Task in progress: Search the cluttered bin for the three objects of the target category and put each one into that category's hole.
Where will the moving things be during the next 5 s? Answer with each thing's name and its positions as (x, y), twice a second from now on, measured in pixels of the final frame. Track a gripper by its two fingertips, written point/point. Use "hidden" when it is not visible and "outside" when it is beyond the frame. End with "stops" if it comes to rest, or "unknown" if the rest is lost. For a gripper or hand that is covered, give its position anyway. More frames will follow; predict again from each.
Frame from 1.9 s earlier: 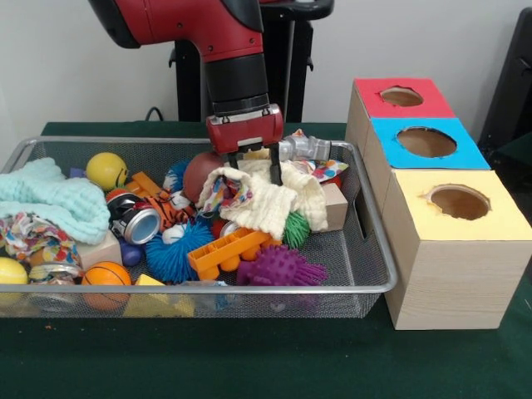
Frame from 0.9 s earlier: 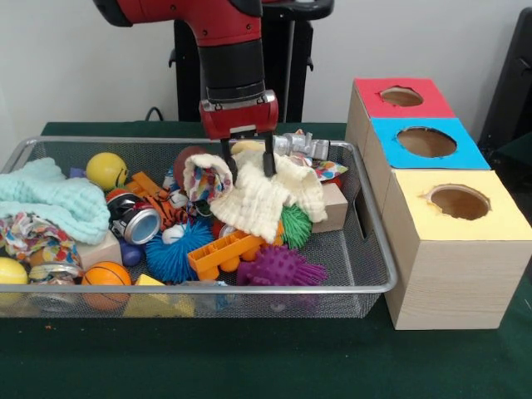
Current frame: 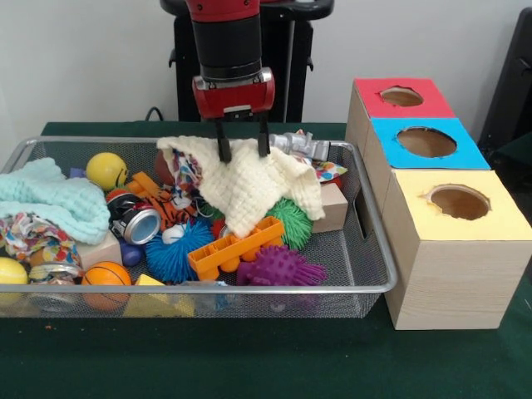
crushed clear plastic bottle: (204, 294) (204, 294) (204, 294) (204, 294) (204, 294) (204, 294) (204, 294) (204, 294) (203, 286) (202, 281) (201, 281)
cream cloth: (245, 180) (247, 185) (247, 186) (247, 186) (247, 186) (247, 186) (247, 186) (245, 188) stops
brown toy football: (174, 166) (133, 177) (139, 179) stops
gripper: (256, 157)/(229, 162) (261, 163)/(232, 168) (255, 171)/(224, 176) (242, 180)/(209, 184) (231, 203)/(197, 207) (228, 233)/(194, 237) (234, 262)/(201, 267) (232, 275)/(199, 280) (220, 284)/(189, 288) (214, 294)/(183, 298) (212, 294)/(181, 297)

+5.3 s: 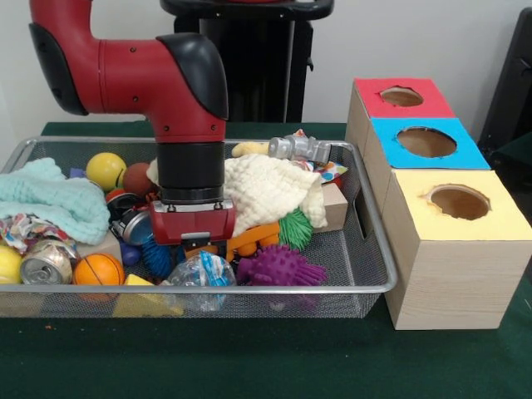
cream cloth: (243, 190) (243, 187) (243, 183) (241, 180) (239, 180) (241, 190) stops
long orange toy brick: (232, 246) (229, 239) (225, 233) (219, 225) (212, 220) (209, 234) stops
blue spiky ball: (172, 247) (171, 241) (170, 239) (168, 237) (171, 234) (167, 252) stops
crushed black can: (132, 219) (131, 217) (130, 214) stops
gripper: (212, 292)/(181, 296) (206, 283)/(176, 286) (195, 273)/(165, 275) (186, 263)/(155, 264) (166, 244)/(135, 244) (137, 218)/(104, 216) (130, 210)/(95, 208) (158, 223)/(120, 222) (175, 251)/(133, 251) (189, 279)/(147, 280) (213, 297)/(173, 298)

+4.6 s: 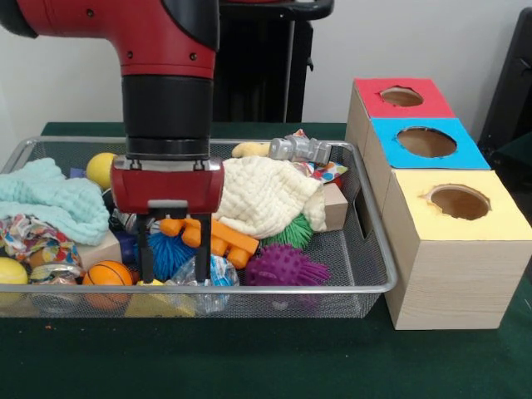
crushed clear plastic bottle: (205, 283) (205, 283) (205, 283) (205, 283) (205, 283) (210, 285) (213, 287) (213, 287) (215, 289) stops
gripper: (189, 280)/(148, 281) (214, 297)/(174, 299) (218, 296)/(182, 297) (207, 293)/(171, 293) (193, 281)/(157, 280) (192, 264)/(160, 263) (194, 268)/(162, 267) (196, 270)/(164, 268) (212, 275)/(179, 275) (220, 282)/(188, 281) (219, 282)/(188, 282)

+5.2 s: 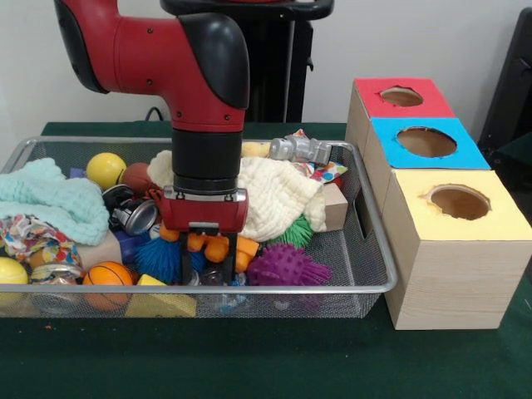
crushed clear plastic bottle: (217, 290) (214, 290) (211, 290) (209, 290) (209, 290) (209, 290) (208, 290) (200, 289) stops
gripper: (218, 283)/(187, 283) (210, 288)/(178, 287) (204, 288)/(172, 286) (202, 288)/(170, 287) (202, 289)/(170, 288) (202, 289)/(170, 288) (201, 288)/(169, 287) (192, 286)/(160, 284) (186, 283)/(154, 281) (188, 284)/(156, 283) (178, 285)/(164, 284)

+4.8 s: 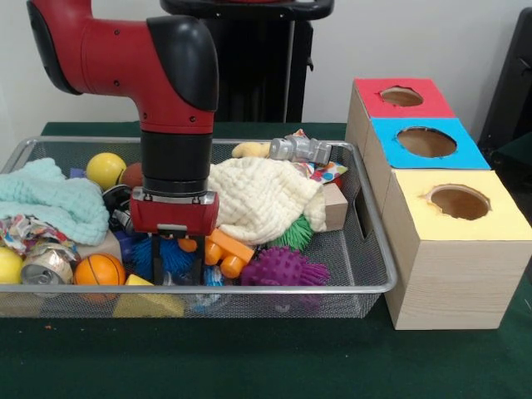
crushed clear plastic bottle: (197, 289) (198, 289) (200, 287) (202, 279) (199, 271) (187, 259) (166, 232) (151, 208) (155, 184) (172, 163) (189, 150)
long orange toy brick: (204, 242) (204, 242) (204, 241) (209, 236) (209, 233) (208, 232) (195, 260) (190, 271) stops
gripper: (189, 286)/(158, 285) (177, 285)/(165, 284) (181, 281)/(169, 280) (179, 263)/(179, 263) (175, 256)/(175, 256) (164, 242)/(164, 242) (142, 214)/(142, 214) (124, 185)/(124, 185) (126, 161)/(126, 161) (146, 139)/(146, 139) (160, 127)/(160, 127)

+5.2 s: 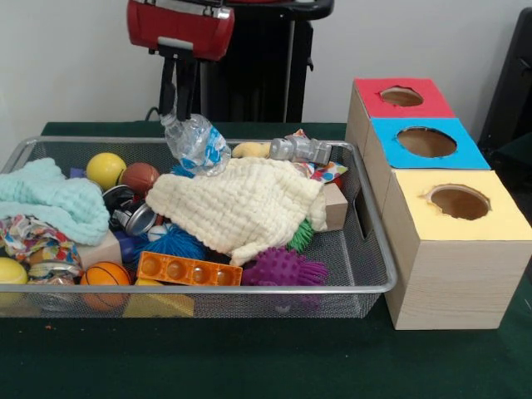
crushed clear plastic bottle: (197, 144) (244, 134) (315, 130) (351, 120) (357, 106) (365, 94) (384, 95) (386, 114) (394, 125) (406, 131) (390, 141)
gripper: (169, 117)/(169, 117) (206, 105)/(206, 105) (296, 104)/(296, 104) (338, 95)/(338, 95) (321, 78)/(321, 78) (343, 65)/(343, 65) (363, 65)/(363, 65) (365, 87)/(365, 87) (375, 96)/(375, 96) (386, 104)/(386, 104) (372, 119)/(372, 119)

